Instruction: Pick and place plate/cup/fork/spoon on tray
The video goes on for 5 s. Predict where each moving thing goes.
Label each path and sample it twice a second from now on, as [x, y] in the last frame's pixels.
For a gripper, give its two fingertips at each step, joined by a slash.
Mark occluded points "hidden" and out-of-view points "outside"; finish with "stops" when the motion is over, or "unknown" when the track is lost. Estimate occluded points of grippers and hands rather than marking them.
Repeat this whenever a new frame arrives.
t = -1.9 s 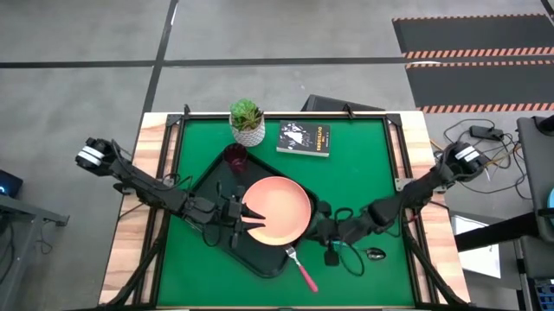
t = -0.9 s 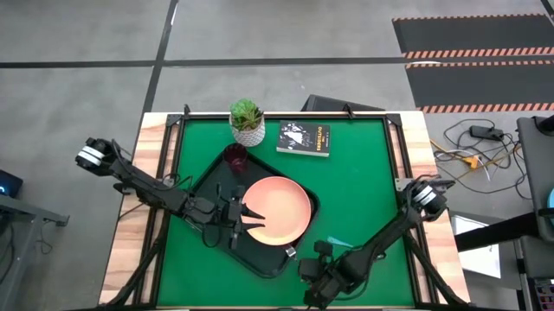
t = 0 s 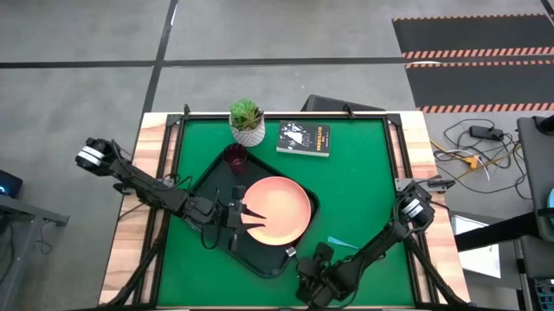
fork with pink handle: [302, 269] [302, 268] [301, 265] [307, 251] [307, 233] [307, 225] [305, 227] [304, 227] [300, 231] [287, 244] [288, 237]
robot's left gripper: [266, 219]/[266, 224] [266, 219]/[266, 224] [266, 219]/[266, 224] [267, 218]/[266, 223] [267, 218]/[266, 223] [267, 217]/[266, 222] [267, 220]/[266, 225] [270, 225]/[269, 230] [272, 226]/[271, 231] [270, 229]/[269, 234] [276, 227]/[272, 244]
robot's right gripper: [298, 273]/[304, 262] [300, 266]/[301, 262] [303, 266]/[304, 264] [310, 251]/[310, 249] [301, 236]/[301, 234] [294, 226]/[294, 224] [291, 230]/[291, 227] [289, 230]/[289, 227] [288, 231]/[288, 229] [276, 242]/[276, 239] [275, 236]/[275, 233]

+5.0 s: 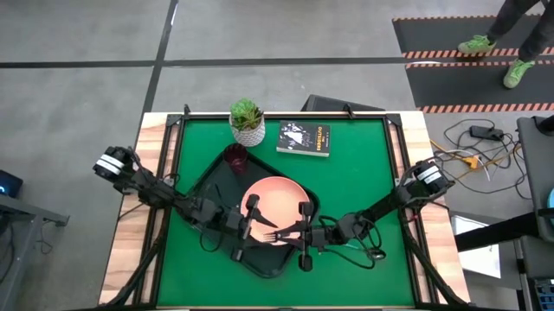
fork with pink handle: [288, 237] [288, 237] [288, 237] [277, 231] [259, 218] [255, 213] [220, 199] [208, 192] [200, 196] [208, 200] [206, 201]
robot's left gripper: [276, 227]/[272, 244] [282, 229]/[280, 241] [281, 234]/[281, 235] [282, 229]/[282, 230] [275, 218]/[275, 219] [272, 212]/[272, 213] [244, 197]/[244, 197] [214, 185]/[215, 185] [212, 190]/[213, 191] [219, 194]/[220, 195] [216, 196]/[216, 196]
robot's right gripper: [275, 236]/[275, 233] [275, 236]/[275, 233] [275, 235]/[275, 231] [274, 228]/[276, 218] [276, 221]/[280, 208] [276, 219]/[281, 207] [289, 210]/[294, 198] [302, 199]/[307, 187] stops

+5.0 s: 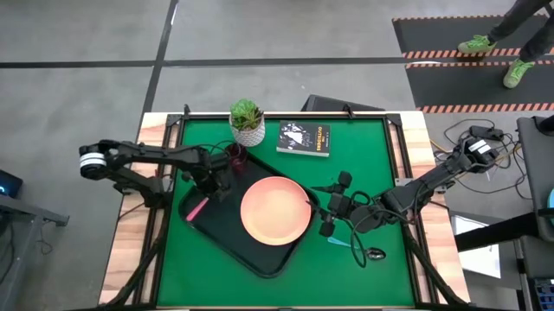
spoon with light blue handle: [357, 249] [357, 249] [357, 249] [357, 249] [357, 249] [357, 249] [357, 249] [357, 247] [341, 239] [326, 233] [312, 227]
robot's left gripper: [216, 196]/[216, 196] [220, 191]/[220, 192] [218, 191]/[220, 193] [218, 191]/[221, 193] [245, 189]/[245, 193] [253, 198]/[253, 203] [255, 199]/[254, 204] [255, 199]/[254, 204] [259, 199]/[259, 205] [275, 211]/[274, 218] [283, 213]/[283, 224]
robot's right gripper: [306, 200]/[311, 188] [306, 200]/[311, 188] [306, 200]/[311, 188] [306, 201]/[311, 189] [311, 227]/[312, 215] [338, 247]/[343, 238] [351, 253]/[355, 244] [350, 246]/[351, 246] [340, 240]/[340, 239] [315, 221]/[315, 221] [299, 219]/[299, 219]

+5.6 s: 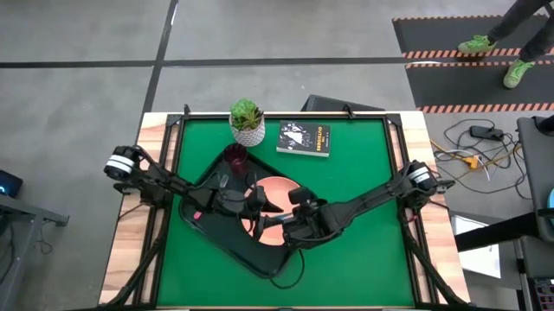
robot's left gripper: [286, 212]/[286, 222] [285, 217]/[285, 217] [286, 216]/[286, 216] [285, 215]/[285, 215] [284, 220]/[284, 220] [287, 220]/[287, 220] [289, 218]/[289, 218] [296, 221]/[296, 221] [294, 224]/[294, 225] [302, 220]/[298, 227] [303, 220]/[301, 225]
robot's right gripper: [294, 212]/[294, 211] [293, 208]/[293, 208] [293, 211]/[291, 206] [292, 212]/[291, 203] [315, 227]/[316, 218] [316, 237]/[318, 228] [318, 233]/[320, 224] [317, 225]/[319, 216] stops

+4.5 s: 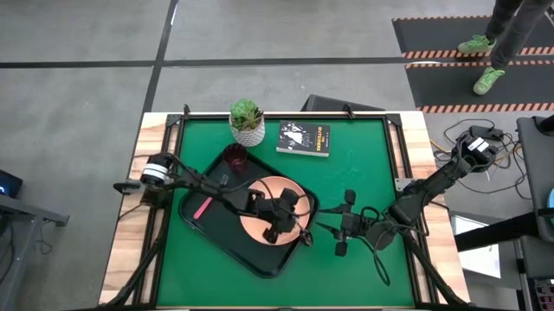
spoon with light blue handle: [297, 222] [298, 220] [298, 218] [295, 215] [279, 212] [270, 211] [269, 210] [269, 207] [270, 205] stops
robot's left gripper: [302, 220]/[298, 227] [303, 220]/[301, 225] [302, 221]/[302, 221] [302, 214]/[302, 214] [279, 213]/[279, 213] [269, 213]/[269, 213] [269, 213]/[269, 213] [270, 209]/[270, 209] [270, 206]/[270, 206] stops
robot's right gripper: [315, 222]/[317, 212] [316, 222]/[317, 212] [316, 222]/[317, 212] [324, 225]/[326, 214] [322, 219]/[325, 209] [294, 210]/[297, 201] [290, 212]/[292, 203] [285, 211]/[288, 195] [274, 200]/[277, 191] [275, 197]/[275, 196] [276, 197]/[276, 197]

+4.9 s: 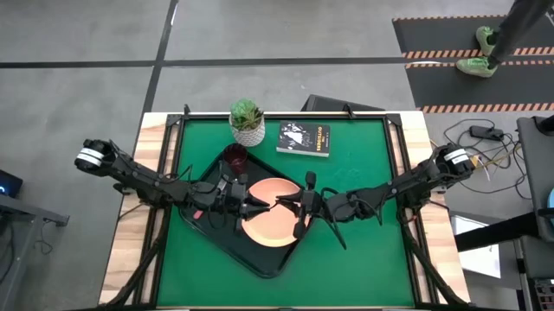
spoon with light blue handle: [270, 206] [282, 190] [282, 189] [282, 189] [282, 189] [282, 189] [282, 189] [282, 189] [278, 194] [255, 192] [222, 200]
robot's left gripper: [270, 205]/[270, 207] [270, 191]/[271, 199] [280, 188]/[283, 196] [282, 191]/[284, 195] [282, 193]/[283, 195] [280, 184]/[284, 192] [284, 185]/[286, 189] [285, 187]/[285, 188] [285, 191]/[285, 191] [263, 191]/[263, 191] [225, 192]/[225, 192]
robot's right gripper: [276, 197]/[276, 197] [288, 182]/[289, 182] [287, 182]/[287, 181] [287, 181]/[287, 180] [287, 181]/[287, 181] [287, 181]/[287, 181] [287, 181]/[287, 181] [287, 181]/[287, 181] [285, 184]/[291, 178] [298, 185]/[305, 176] [307, 191]/[314, 181]

